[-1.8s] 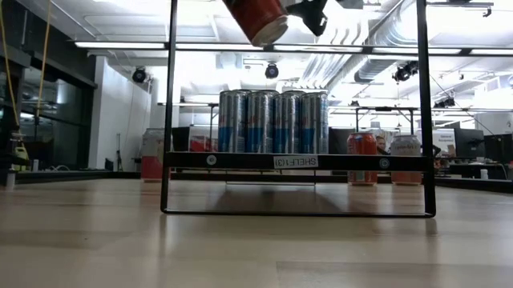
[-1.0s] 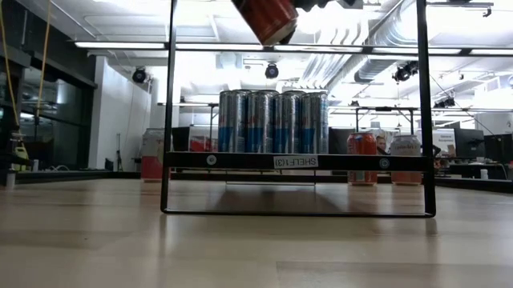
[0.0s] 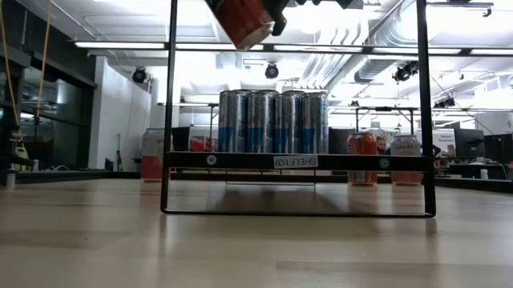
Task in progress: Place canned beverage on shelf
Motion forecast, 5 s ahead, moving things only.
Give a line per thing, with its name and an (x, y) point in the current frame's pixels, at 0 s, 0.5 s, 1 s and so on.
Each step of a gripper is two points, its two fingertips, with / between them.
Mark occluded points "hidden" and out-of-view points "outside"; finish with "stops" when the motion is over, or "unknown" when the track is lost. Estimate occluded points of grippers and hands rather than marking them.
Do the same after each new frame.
red Fanta can: (238, 11) (236, 4) (255, 0) (265, 0) (267, 0) (326, 18) (328, 46) (295, 47) (270, 22) (267, 15) (268, 15)
robot's left gripper: outside outside outside outside outside (205, 16)/outside (192, 45)/(202, 17) (227, 19)/(235, 3) (244, 6)/outside outside outside
robot's right gripper: outside outside/(243, 13) outside/(243, 8) outside/(244, 2) outside/(248, 2) (333, 7)/(317, 44) (367, 51)/(354, 93) (277, 41)/(282, 67) (251, 8)/(254, 38) outside/(251, 31) outside/(251, 29)

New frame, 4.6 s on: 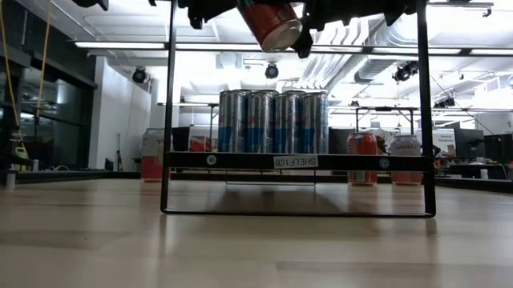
red Fanta can: (267, 14) (268, 16) (269, 17) (269, 18) (270, 19) (272, 18) (281, 17) (293, 15) (289, 8) (288, 2) hidden
robot's left gripper: outside outside outside outside (267, 9)/outside (271, 6)/outside (256, 14)/(261, 2) (259, 8)/(260, 5) outside (230, 5)/outside outside
robot's right gripper: outside/(251, 31) outside/(251, 29) (251, 2)/(253, 34) (251, 2)/(253, 34) (252, 2)/(252, 33) (252, 1)/(252, 32) (275, 6)/(276, 31) (286, 15)/(289, 36) outside/(284, 23) outside/(282, 12) outside

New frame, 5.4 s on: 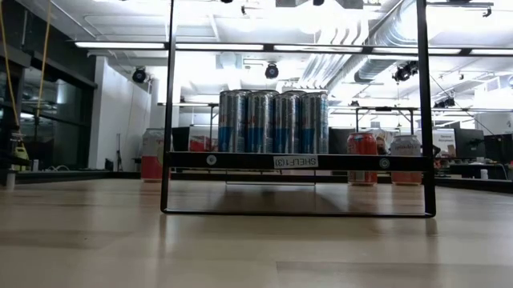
red Fanta can: hidden hidden hidden hidden (254, 10) (221, 60) (238, 102) (239, 119) stops
robot's left gripper: outside outside outside outside outside (223, 57)/(228, 47) (244, 94)/(250, 88) (243, 105)/(251, 100) (243, 107)/(251, 102) (242, 104)/(253, 96) (228, 47)/(236, 29)
robot's right gripper: outside outside outside outside outside outside outside/(326, 7) outside/(324, 11) stops

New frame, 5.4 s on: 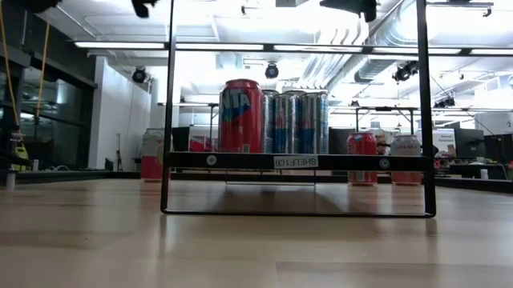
robot's left gripper: outside outside outside outside outside outside outside outside outside (181, 69)/(181, 69) (207, 115)/(207, 115)
robot's right gripper: outside/(319, 4) outside/(305, 18) (294, 55)/(295, 59) (270, 97)/(270, 97) (263, 102)/(263, 102) (258, 104)/(258, 104) (246, 109)/(246, 109) (246, 109)/(246, 109) (239, 99)/(239, 99) (264, 93)/(264, 93) (257, 114)/(257, 114)

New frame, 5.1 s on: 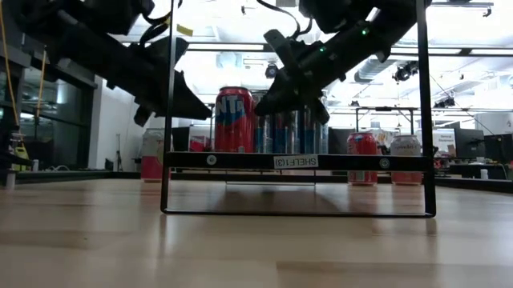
robot's left gripper: (209, 117)/(209, 117) (209, 112)/(209, 112) (212, 113)/(212, 113) (216, 122)/(216, 122) (214, 125)/(214, 125) (213, 120)/(213, 120) (215, 119)/(215, 119) (214, 120)/(214, 120) (213, 110)/(213, 110) (190, 102)/(190, 102) (178, 66)/(178, 66)

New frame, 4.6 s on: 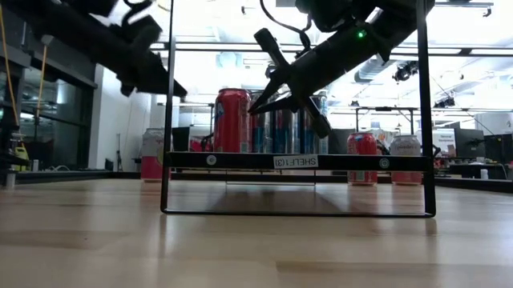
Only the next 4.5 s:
robot's left gripper: (185, 95)/(185, 95) (180, 56)/(180, 56) outside outside outside outside stops
robot's right gripper: (249, 113)/(249, 113) (246, 109)/(246, 109) (307, 30)/(307, 30) outside outside (350, 10)/(352, 13) (342, 69)/(361, 83) (345, 112)/(370, 117) (348, 143)/(373, 143) (352, 154)/(372, 153)

